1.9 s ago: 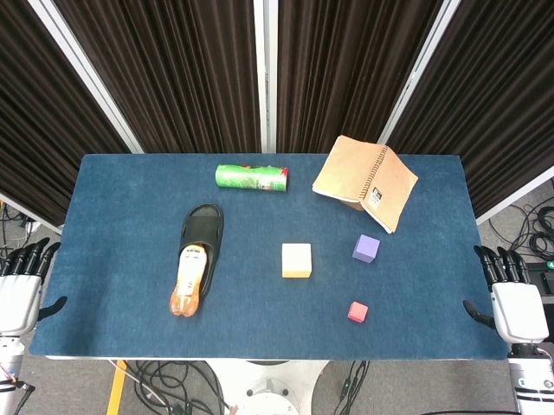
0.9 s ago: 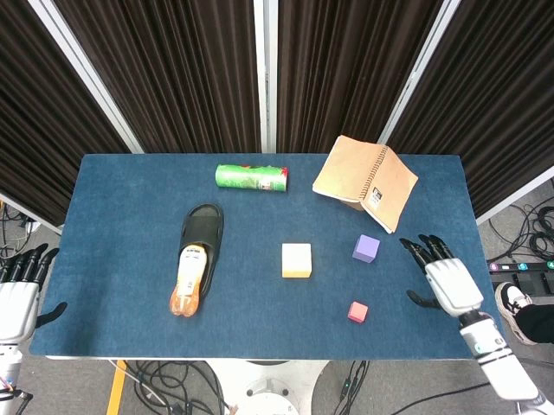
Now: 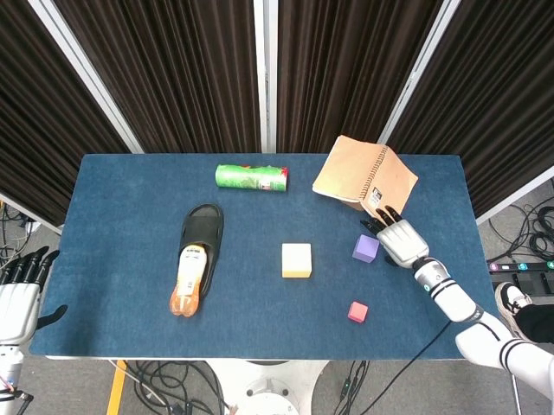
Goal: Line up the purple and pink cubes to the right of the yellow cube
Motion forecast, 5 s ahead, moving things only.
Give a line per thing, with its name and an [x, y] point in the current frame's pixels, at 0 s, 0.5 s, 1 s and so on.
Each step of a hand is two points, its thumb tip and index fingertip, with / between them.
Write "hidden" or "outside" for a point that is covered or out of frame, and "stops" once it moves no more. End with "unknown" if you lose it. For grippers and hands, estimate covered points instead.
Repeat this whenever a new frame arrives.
purple cube: [365, 248] [360, 248] [349, 252] [342, 257] [330, 255] [320, 254] [319, 254] [319, 254] [319, 259] stops
left robot hand: [66, 307]/[58, 252] [63, 309]/[54, 254] [64, 309]/[56, 253] [64, 310]/[56, 255] [63, 311]/[53, 257] [62, 312]/[51, 258] [61, 314]/[50, 259] stops
right robot hand: [386, 258]/[362, 222] [373, 255]/[352, 230] [361, 261]/[343, 236] [354, 268]/[341, 240] [340, 270]/[327, 238] [336, 269]/[322, 230] [342, 268]/[327, 227] [335, 275]/[319, 239] [333, 280]/[318, 245] [333, 284]/[319, 248] [339, 280]/[324, 242]

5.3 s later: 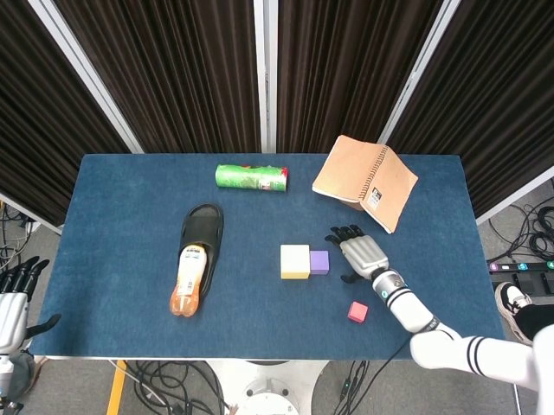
pink cube: [357, 312] [357, 312] [357, 312] [358, 306] [360, 289] [354, 267] [340, 261] [338, 261] stops
right robot hand: [342, 278]/[326, 239] [367, 301]/[346, 270] [374, 316]/[351, 294] [370, 311]/[349, 290] [370, 297]/[355, 274] [363, 276]/[354, 251] [347, 271]/[339, 243] [346, 270]/[336, 237] [359, 264]/[348, 223] [348, 264]/[334, 224] [345, 266]/[331, 226]

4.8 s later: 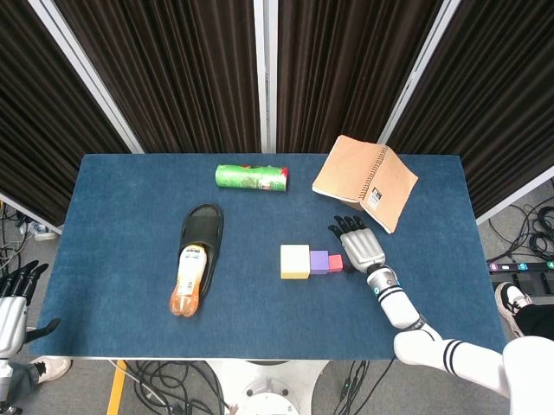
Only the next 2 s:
purple cube: [319, 262] [319, 262] [311, 261] stops
pink cube: [335, 263] [335, 263] [326, 262] stops
yellow cube: [295, 262] [295, 262] [287, 261] stops
right robot hand: [345, 267]/[329, 227] [347, 264]/[334, 224] [336, 264]/[318, 223] [334, 263]/[319, 224] [390, 270]/[383, 225]

